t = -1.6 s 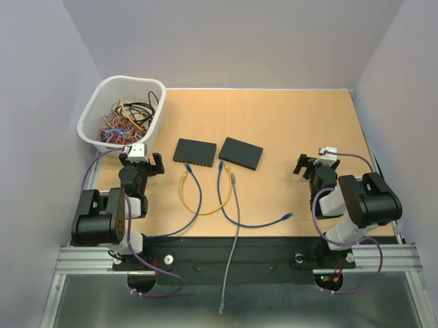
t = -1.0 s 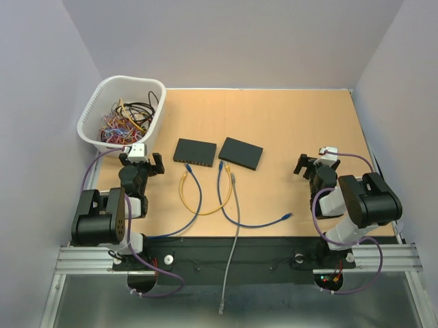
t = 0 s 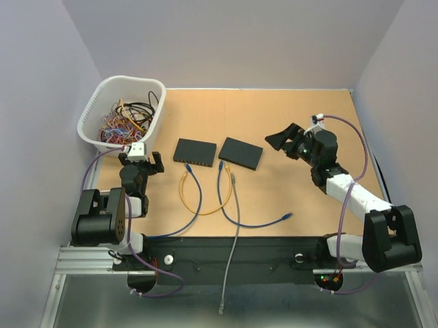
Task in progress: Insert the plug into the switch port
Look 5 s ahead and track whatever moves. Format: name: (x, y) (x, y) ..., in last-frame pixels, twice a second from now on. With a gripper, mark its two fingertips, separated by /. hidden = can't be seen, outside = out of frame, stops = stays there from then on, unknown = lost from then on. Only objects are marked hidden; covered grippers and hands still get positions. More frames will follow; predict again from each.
robot's left gripper: (136, 154)/(158, 153) (128, 120)/(150, 117) (177, 121)/(194, 120) (169, 133)/(188, 128) (171, 144)/(189, 140) (174, 157)/(191, 152) (172, 170)/(190, 163) (161, 158)/(179, 148) (154, 153)/(171, 143) (151, 154)/(168, 144) (151, 156)/(167, 147)
robot's right gripper: (265, 138)/(277, 144) (241, 156)/(256, 154) (228, 159)/(245, 156) (209, 147)/(222, 146) (205, 151)/(216, 151) (201, 151)/(212, 151) (201, 151)/(212, 150) (203, 149)/(216, 145) (194, 180)/(206, 174) (191, 179)/(200, 175) (194, 177)/(194, 177)

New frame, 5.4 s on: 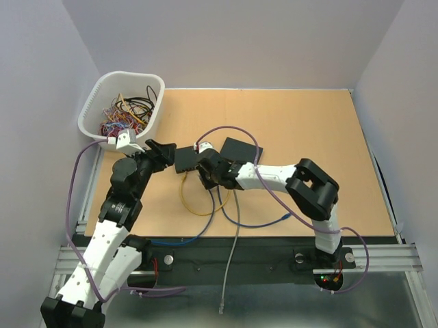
blue ethernet cable: (192, 219) (194, 221) (199, 221) (205, 221) (205, 223) (205, 223) (204, 221) (201, 218) stops
robot's left gripper: (160, 148)/(175, 143) (187, 151)/(193, 151) (192, 161)/(196, 163) (193, 162)/(198, 168) (197, 164)/(200, 168) (197, 164)/(202, 170) (199, 167)/(201, 169) (195, 162)/(195, 162) (192, 168)/(192, 168) stops
robot's right gripper: (204, 181)/(204, 181) (201, 187)/(201, 187) (202, 184)/(202, 184) (204, 185)/(204, 185) (203, 184)/(203, 184) (202, 183)/(202, 183) (201, 180)/(201, 180) (201, 172)/(203, 169) (200, 170)/(205, 166) (194, 179)/(198, 175) (191, 179)/(194, 177)

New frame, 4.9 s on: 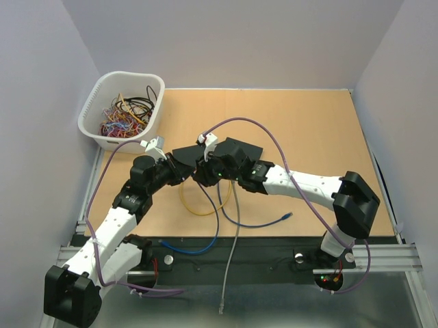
black network switch: (194, 157) (194, 157) (194, 157) (193, 158) (193, 158) (193, 158) (192, 160) (192, 160) (193, 160) (196, 160) (202, 163)
blue ethernet cable: (198, 220) (199, 220) (201, 220) (205, 220) (203, 217) (199, 213) (198, 212) (198, 211) (199, 211) (202, 211) (212, 211)
blue ethernet cable: (243, 206) (243, 206) (243, 206) (243, 206) (243, 206) (243, 206) (243, 206) (243, 206) (243, 207) (247, 208) (259, 211)
yellow ethernet cable: (207, 194) (207, 194) (207, 194) (207, 194) (207, 194) (207, 194) (207, 195) (207, 195) (208, 196) (212, 197) (223, 201)
grey ethernet cable: (233, 243) (233, 243) (233, 243) (233, 243) (233, 243) (233, 243) (233, 243) (233, 243) (233, 243) (236, 243) (244, 244)
robot's left gripper: (193, 168)/(193, 167) (193, 167)/(193, 167) (187, 167)/(198, 164) (188, 142)/(201, 138) (186, 141)/(196, 137) (186, 144)/(197, 140) (186, 147)/(196, 143) (186, 147)/(196, 143) (188, 146)/(199, 143) (192, 146)/(202, 145) (198, 149)/(207, 148)
robot's right gripper: (192, 179)/(195, 176) (192, 179)/(193, 177) (204, 182)/(206, 181) (211, 190)/(213, 189) (206, 181)/(208, 180) (207, 176)/(209, 175) (206, 175)/(207, 175) (208, 172)/(210, 171) (208, 171)/(210, 170) (211, 170)/(213, 169) (220, 170)/(221, 169)

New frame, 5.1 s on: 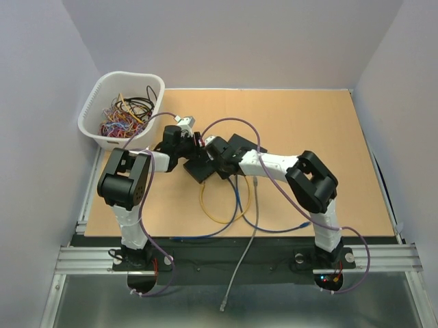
black network switch: (204, 164) (212, 175) (215, 178) (216, 175) (215, 172) (218, 172) (215, 175) (211, 176) (210, 172) (188, 143) (181, 127)
blue ethernet cable: (215, 211) (232, 217) (236, 218) (237, 217) (237, 216) (237, 217) (236, 219) (229, 218) (223, 221) (198, 198) (188, 191)
blue ethernet cable: (262, 212) (277, 213) (280, 213) stops
yellow ethernet cable: (227, 202) (240, 210) (245, 212) stops
robot's left gripper: (202, 151)/(210, 151) (211, 163)/(218, 164) (212, 165)/(219, 166) (213, 162)/(220, 164) (214, 159)/(221, 160) (217, 160)/(228, 163) (212, 163)/(231, 165) (202, 158)/(222, 158) (188, 136)/(210, 133) (175, 141)/(199, 138) (173, 146)/(196, 144)
robot's right gripper: (223, 172)/(225, 170) (233, 183)/(235, 182) (235, 183)/(236, 182) (232, 180)/(234, 179) (231, 177)/(232, 175) (235, 180)/(236, 179) (233, 181)/(235, 180) (228, 178)/(230, 177) (227, 184)/(229, 183) (199, 150)/(201, 150) (212, 117)/(228, 117)

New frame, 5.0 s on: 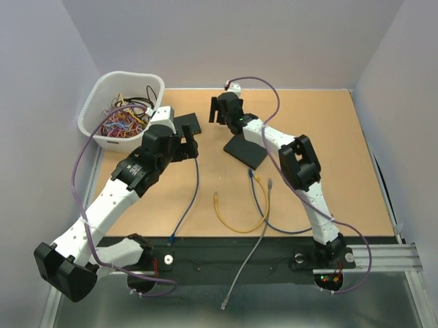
black network switch: (246, 151) (246, 151) (246, 151) (243, 151) (237, 151) (230, 151) stops
robot's left gripper: (173, 146)/(196, 144) (198, 142)/(218, 142) (218, 133)/(235, 133) (224, 141)/(239, 141) (216, 158)/(230, 158) (209, 165)/(225, 164) (204, 160)/(221, 159) (201, 159)/(218, 158) (200, 161)/(216, 160) stops
robot's right gripper: (211, 116)/(227, 116) (240, 136)/(260, 138) (251, 155)/(269, 159) (247, 156)/(264, 159) (238, 149)/(255, 151) (232, 150)/(248, 150) (246, 144)/(262, 144) (253, 172)/(261, 172) (250, 177)/(256, 177) stops

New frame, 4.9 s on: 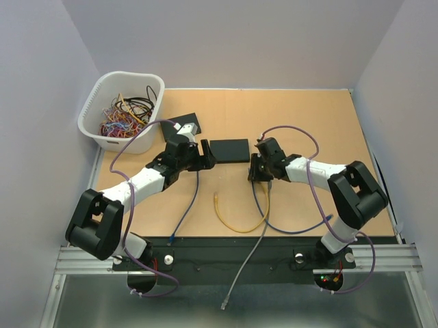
black network switch: (229, 151) (229, 151) (229, 151) (229, 151) (229, 151) (229, 151) (228, 156) (227, 162) stops
blue ethernet cable: (282, 213) (281, 212) (281, 212) (280, 211) (282, 214) (276, 215) (273, 213) (275, 210) (272, 207) (271, 206) (269, 205)
robot's left gripper: (199, 161)/(216, 160) (199, 163)/(215, 162) (199, 163)/(215, 162) (203, 159)/(220, 157) (218, 138)/(234, 137) (220, 138)/(236, 136) (219, 144)/(234, 142) (214, 155)/(229, 153) (213, 158)/(227, 156) (212, 159)/(227, 157) (210, 160)/(224, 158)
robot's right gripper: (248, 179)/(253, 179) (247, 176)/(251, 177) (248, 176)/(250, 176) (244, 179)/(245, 179) (246, 182)/(247, 181) (230, 195)/(231, 194) (232, 192)/(233, 191) (234, 190)/(235, 190) (231, 187)/(232, 187) stops

